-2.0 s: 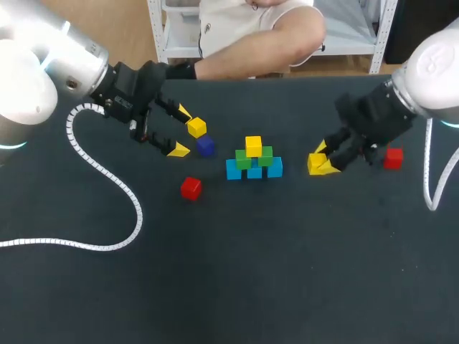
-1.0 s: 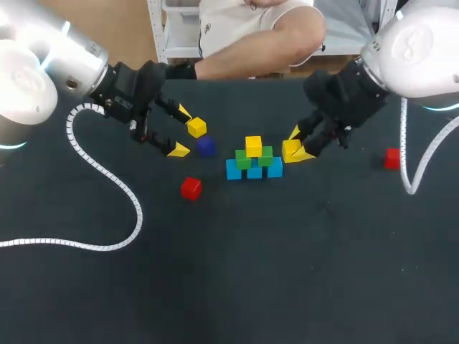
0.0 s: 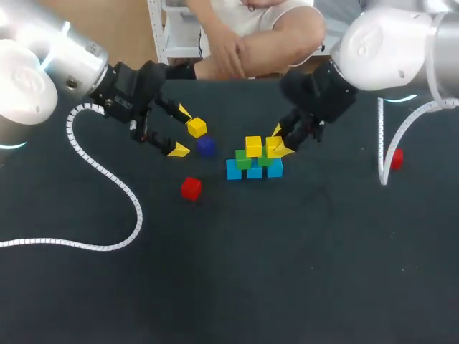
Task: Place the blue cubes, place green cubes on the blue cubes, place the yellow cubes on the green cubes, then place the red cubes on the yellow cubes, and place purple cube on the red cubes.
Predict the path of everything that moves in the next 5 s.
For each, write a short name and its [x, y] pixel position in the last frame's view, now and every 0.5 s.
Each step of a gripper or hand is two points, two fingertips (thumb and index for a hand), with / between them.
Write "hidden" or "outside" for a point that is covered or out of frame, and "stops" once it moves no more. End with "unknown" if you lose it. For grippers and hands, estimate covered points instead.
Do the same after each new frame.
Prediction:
hand on the left: [246, 54]/[243, 77] [214, 77]/[205, 81] [214, 69]/[209, 79] stops
robot's right gripper: [277, 152]/[276, 142] [276, 153]/[274, 143] [274, 152]/[272, 142] [274, 151]/[272, 141] [272, 150]/[270, 140] [272, 151]/[270, 141] [271, 151]/[269, 140] [275, 157]/[270, 129] [293, 148]/[288, 121] [303, 146]/[298, 119] [305, 146]/[299, 119]

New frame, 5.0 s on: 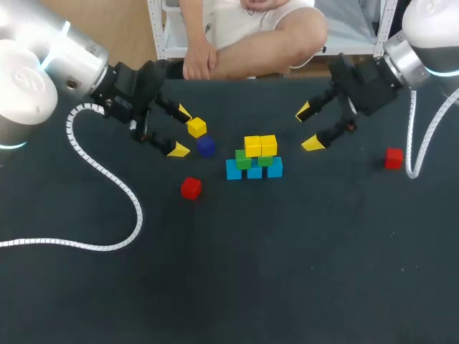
yellow cube: [196, 128] [196, 128] [196, 128] [196, 128] [196, 128] [196, 128] [196, 128] [197, 128] [195, 129] [187, 136] [187, 140]
hand on the left: [214, 68]/[209, 79] [213, 67]/[208, 79] [213, 67]/[208, 79] [214, 67]/[208, 79] [214, 67]/[209, 79] [214, 67]/[209, 79] [214, 67]/[209, 79] [225, 67]/[220, 79] [260, 66]/[257, 77] [324, 57]/[325, 70] [354, 36]/[355, 54]
hand on the right: [252, 0]/[242, 4] [250, 1]/[240, 6] [250, 1]/[240, 6] [249, 1]/[240, 7] [247, 1]/[238, 8] [241, 2]/[234, 9] [241, 2]/[233, 10] [245, 3]/[237, 11] [258, 2]/[251, 9] [281, 1]/[273, 6] outside
robot's left gripper: [188, 121]/[185, 152] [183, 113]/[172, 146] [191, 102]/[176, 130] [191, 102]/[175, 127] [203, 99]/[182, 125] [204, 110]/[180, 132] [213, 115]/[188, 136] [207, 116]/[183, 136] [201, 124]/[189, 135] [186, 133]/[180, 140] [185, 136]/[182, 142]

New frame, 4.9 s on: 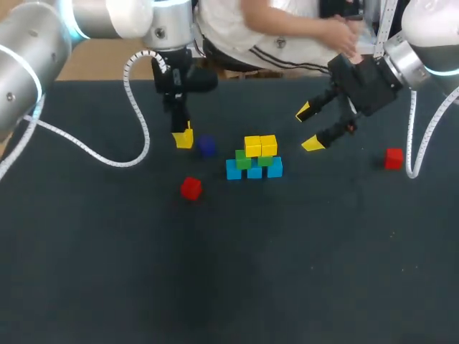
yellow cube: [184, 138] [199, 146] [202, 148] [201, 148] [201, 148] [206, 147] [214, 144] [222, 142] [229, 143] [232, 147] [233, 148]
robot's left gripper: [185, 135]/[182, 141] [198, 142]/[196, 149] [201, 143]/[199, 151] [200, 144]/[198, 153] [200, 145]/[197, 154] [217, 135]/[217, 145] [224, 136]/[224, 146] [224, 135]/[223, 145] [230, 138]/[230, 148] [229, 142]/[230, 153] [229, 143]/[231, 153]
robot's right gripper: [305, 146]/[300, 119] [305, 146]/[300, 119] [305, 146]/[300, 119] [305, 146]/[300, 119] [305, 146]/[300, 119] [305, 146]/[300, 119] [307, 142]/[302, 115] [318, 147]/[310, 118] stops

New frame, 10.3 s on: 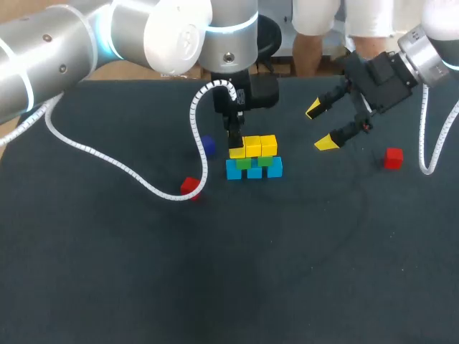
robot's left gripper: [234, 142]/[236, 152] [235, 142]/[236, 152] [236, 143]/[237, 153] [235, 143]/[236, 153] [234, 134]/[238, 161] [238, 126]/[239, 155] [229, 124]/[230, 154] [219, 118]/[219, 151] [208, 145]/[202, 180] [209, 168]/[201, 201] [201, 185]/[194, 221]

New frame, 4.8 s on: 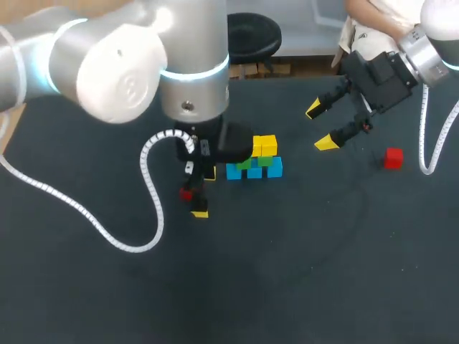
hand on the right: outside [399, 0]/[384, 3] [412, 0]/[399, 2] [407, 0]/[394, 8] [404, 0]/[393, 8] outside outside outside outside outside outside
robot's left gripper: [209, 179]/[201, 214] [194, 186]/[187, 222] [195, 181]/[188, 215] [195, 181]/[189, 214] [185, 171]/[177, 205] [185, 173]/[172, 205] [187, 174]/[176, 203] [190, 175]/[180, 203] stops

